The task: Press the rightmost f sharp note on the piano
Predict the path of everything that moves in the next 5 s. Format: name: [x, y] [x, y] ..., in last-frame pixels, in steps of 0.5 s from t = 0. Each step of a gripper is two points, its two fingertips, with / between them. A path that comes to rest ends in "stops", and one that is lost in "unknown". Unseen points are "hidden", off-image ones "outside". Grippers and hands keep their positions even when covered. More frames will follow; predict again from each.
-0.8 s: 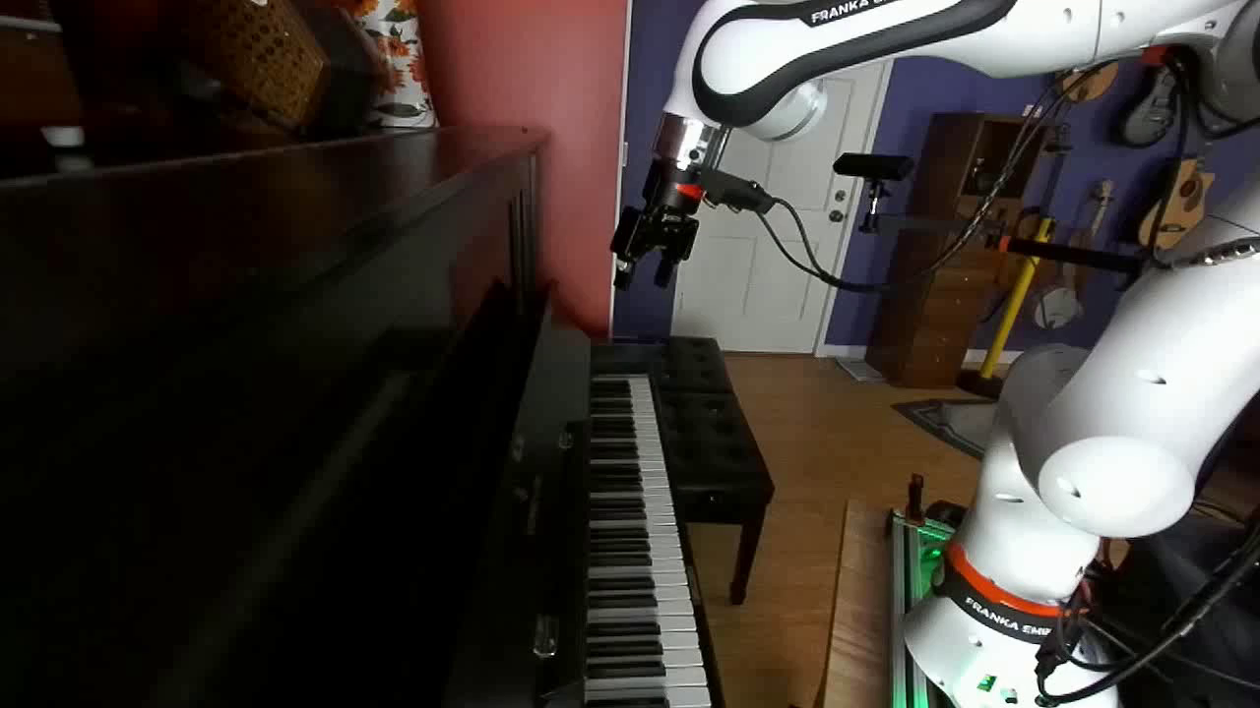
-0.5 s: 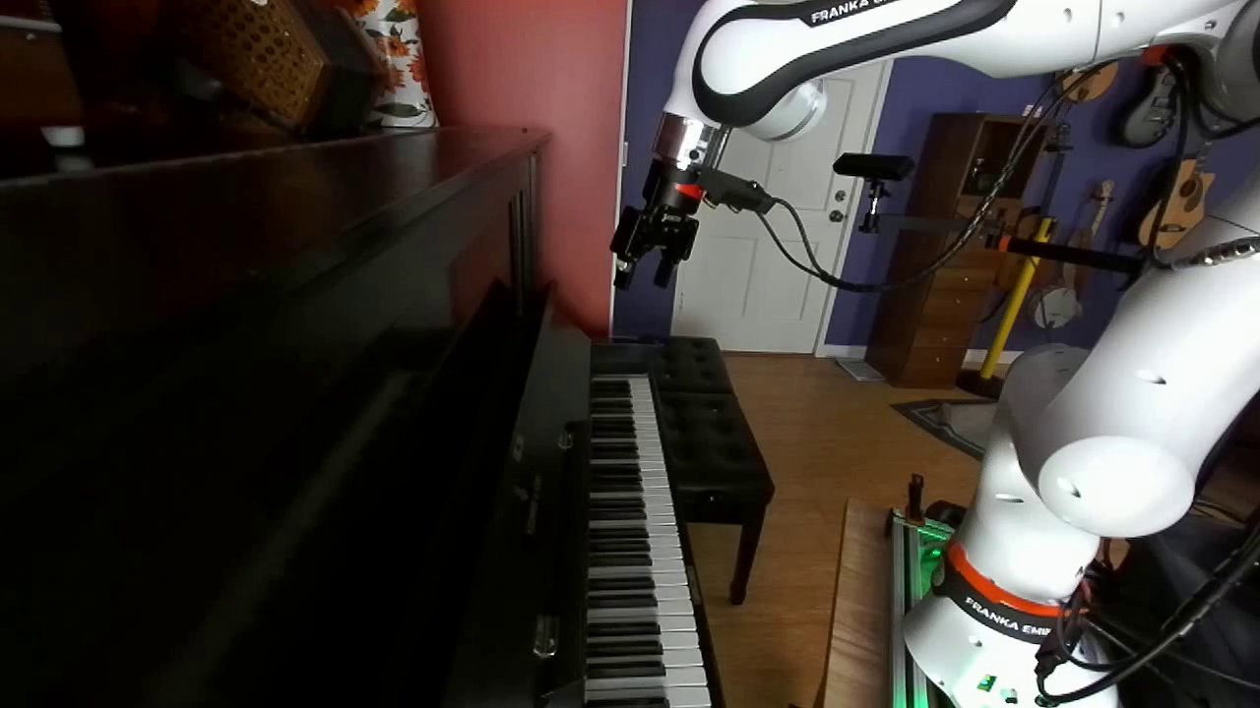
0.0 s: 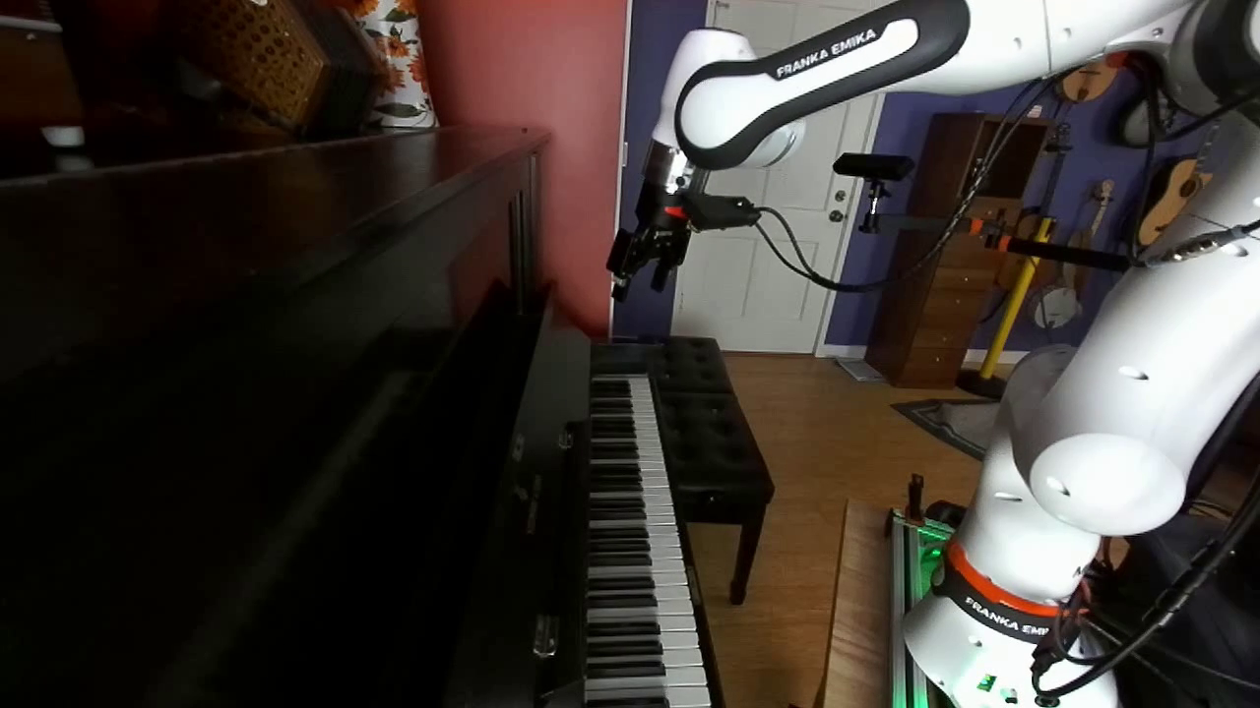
gripper: [656, 292]/[621, 301] [650, 332]/[616, 344] [658, 336]/[624, 348] [671, 345]/[632, 353] [673, 371]/[648, 377] [647, 380]/[645, 381] [635, 386]/[634, 386] [634, 386]/[634, 386] [630, 390]/[630, 390] stops

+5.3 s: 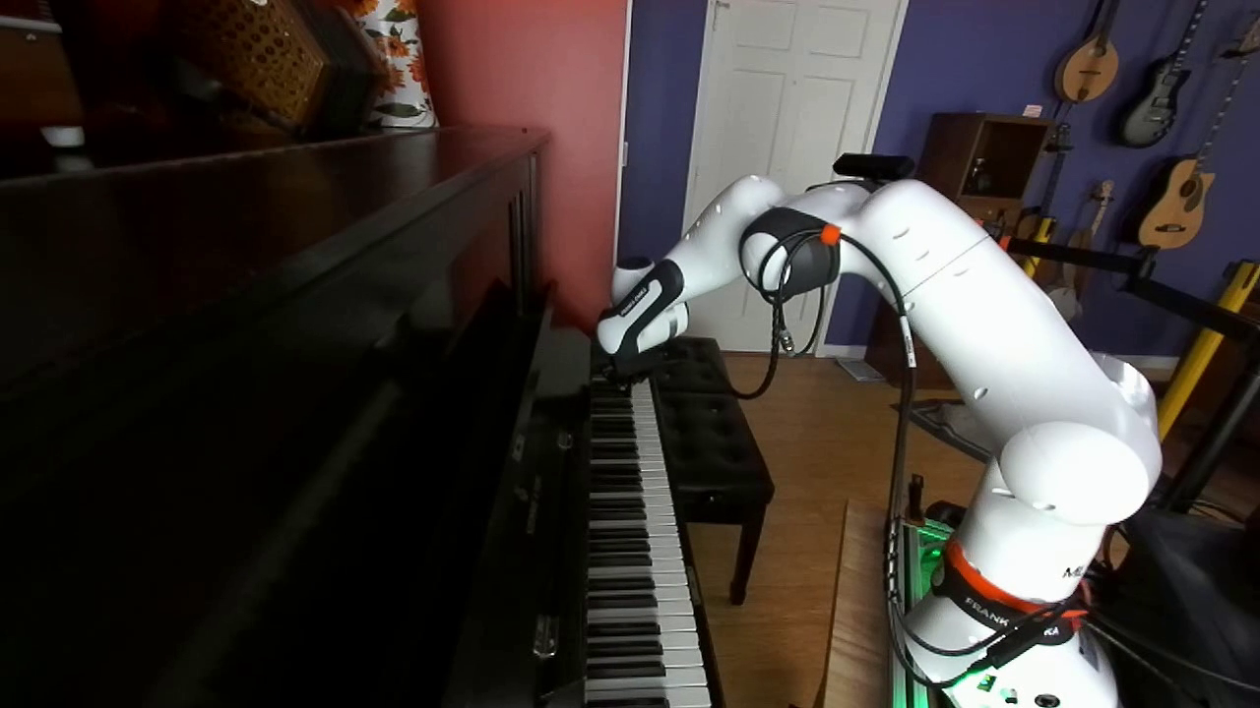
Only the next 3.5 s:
gripper: [628, 398]/[628, 398] [628, 399]/[628, 399] [628, 397]/[628, 397] [629, 377]/[620, 378] [636, 358]/[606, 362] [652, 344]/[616, 352] [667, 344]/[630, 354] [678, 339]/[640, 348]

